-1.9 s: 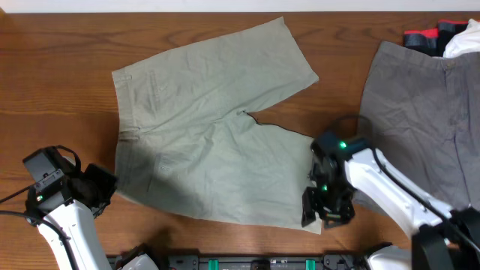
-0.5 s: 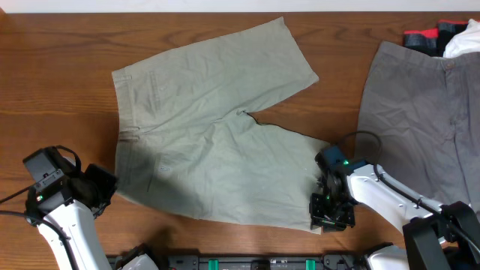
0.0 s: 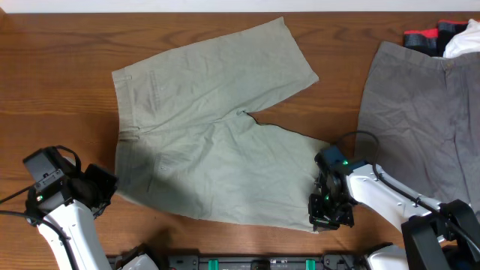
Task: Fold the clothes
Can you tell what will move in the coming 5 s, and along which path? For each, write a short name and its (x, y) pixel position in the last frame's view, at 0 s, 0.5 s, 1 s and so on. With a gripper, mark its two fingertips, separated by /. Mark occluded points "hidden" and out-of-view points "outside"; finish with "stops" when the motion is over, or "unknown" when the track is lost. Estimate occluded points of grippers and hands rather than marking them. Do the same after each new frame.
khaki green shorts: (216, 129) (215, 127) (205, 119) (208, 107) (202, 107) stops
robot's left gripper: (110, 185)/(110, 184) (110, 186)/(111, 185) (86, 181)/(87, 181) (81, 176)/(82, 175) (72, 144)/(73, 143) (84, 123)/(84, 123) (76, 114)/(76, 113) (85, 107)/(86, 106) (70, 122)/(97, 99) (87, 136)/(96, 128) (118, 136)/(123, 132)
robot's right gripper: (316, 230)/(316, 230) (309, 195)/(309, 195) (324, 125)/(324, 125) (314, 65)/(314, 65) (293, 50)/(293, 50) (284, 37)/(284, 37) (276, 40)/(276, 40) (276, 40)/(277, 40) (270, 41)/(287, 41) (276, 78)/(286, 79) (284, 101)/(284, 101)

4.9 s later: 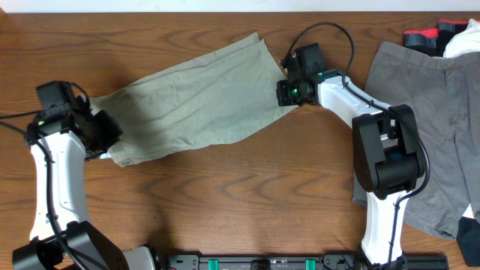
khaki green shorts: (198, 103) (211, 116) (209, 117) (206, 120) (213, 120) (229, 118) stops
robot's left gripper: (114, 136)/(117, 133) (119, 143)/(134, 132) (130, 145)/(135, 142) (130, 166)/(131, 166) (128, 163)/(129, 163) (129, 138)/(132, 136) (179, 108)/(179, 108) (176, 126)/(176, 126) (154, 122)/(160, 119) (180, 90)/(182, 89) (190, 106)/(191, 106)
robot's right gripper: (280, 98)/(281, 98) (296, 137)/(296, 137) (280, 122)/(284, 121) (266, 90)/(270, 89) (285, 81)/(287, 81) (297, 75)/(301, 75) (261, 127)/(265, 125) (296, 138)/(300, 137) (324, 133)/(326, 133) (275, 88)/(278, 87) (272, 106)/(273, 105)

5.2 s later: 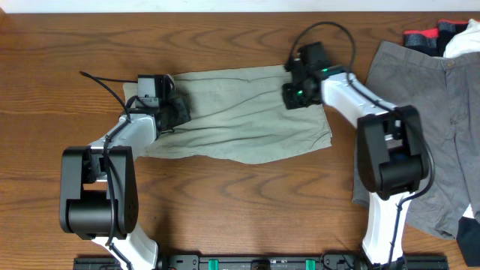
khaki green shorts: (229, 114) (230, 114) (230, 113) (230, 113) (230, 113) (230, 113) (230, 113) (231, 113) (230, 113) (230, 113) (240, 111)
robot's left gripper: (182, 111)/(182, 111) (156, 109)/(168, 105) (132, 117)/(153, 107) (108, 152)/(125, 131) (117, 159)/(129, 140) stops
robot's right gripper: (290, 100)/(292, 100) (303, 100)/(307, 100) (309, 83)/(315, 82) (324, 82)/(336, 81) (328, 101)/(342, 104) (316, 108)/(329, 110) (313, 112)/(316, 113) (315, 113)/(315, 113) (304, 106)/(304, 106) (307, 108)/(307, 108) (323, 105)/(323, 105)

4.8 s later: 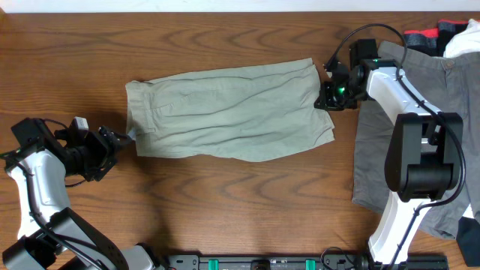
khaki green shorts: (232, 112) (251, 110) (237, 113) (222, 116) (216, 116) (214, 115) (211, 114) (207, 114) stops
robot's right gripper: (316, 105)/(316, 105) (335, 105)/(335, 105) (309, 104)/(309, 104) (277, 112)/(277, 112) (297, 102)/(297, 102) (288, 88)/(288, 87) (251, 109)/(253, 108) (227, 107)/(230, 106) (231, 110)/(240, 105) (254, 122)/(272, 107) (261, 135)/(268, 127)

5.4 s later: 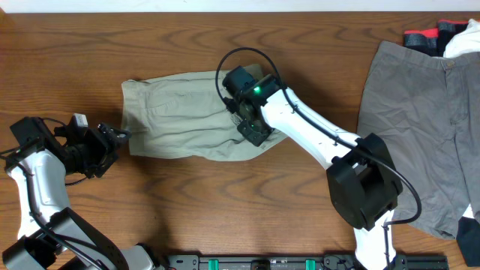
khaki green shorts: (203, 115) (193, 119) (192, 121) (192, 121) (192, 121) (192, 121) (192, 121) (191, 121) stops
robot's left gripper: (117, 153)/(130, 134) (117, 153)/(130, 134) (137, 146)/(150, 130) (192, 147)/(208, 141) (215, 148)/(241, 145) (233, 157)/(253, 144) (241, 157)/(249, 151) (241, 155)/(242, 155) (239, 161)/(239, 161) (222, 176)/(222, 175) (197, 174)/(213, 168)
robot's right gripper: (259, 133)/(259, 133) (242, 142)/(242, 142) (230, 144)/(239, 135) (264, 91)/(266, 91) (253, 97)/(256, 96) (248, 97)/(252, 96) (248, 97)/(251, 96) (243, 96)/(248, 93) (250, 104)/(252, 103) (257, 103)/(258, 102) (254, 105)/(260, 102)

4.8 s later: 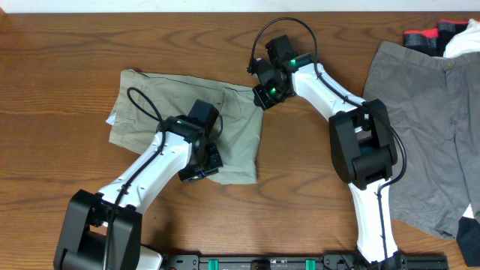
robot's left gripper: (206, 174)/(214, 171) (194, 173)/(210, 168) (214, 156)/(215, 155) (236, 174)/(236, 174) (231, 173)/(231, 173) (231, 172)/(231, 172) (231, 171)/(232, 171) (231, 171)/(232, 171) (231, 171)/(232, 171) (231, 171)/(232, 171) (228, 160)/(243, 154)
robot's right gripper: (256, 103)/(259, 102) (256, 109)/(264, 105) (269, 117)/(271, 116) (263, 119)/(265, 118) (246, 114)/(248, 113) (256, 114)/(259, 111) (258, 145)/(262, 142) (258, 167)/(260, 165) (257, 149)/(258, 148) (260, 155)/(260, 155) (272, 140)/(273, 140)

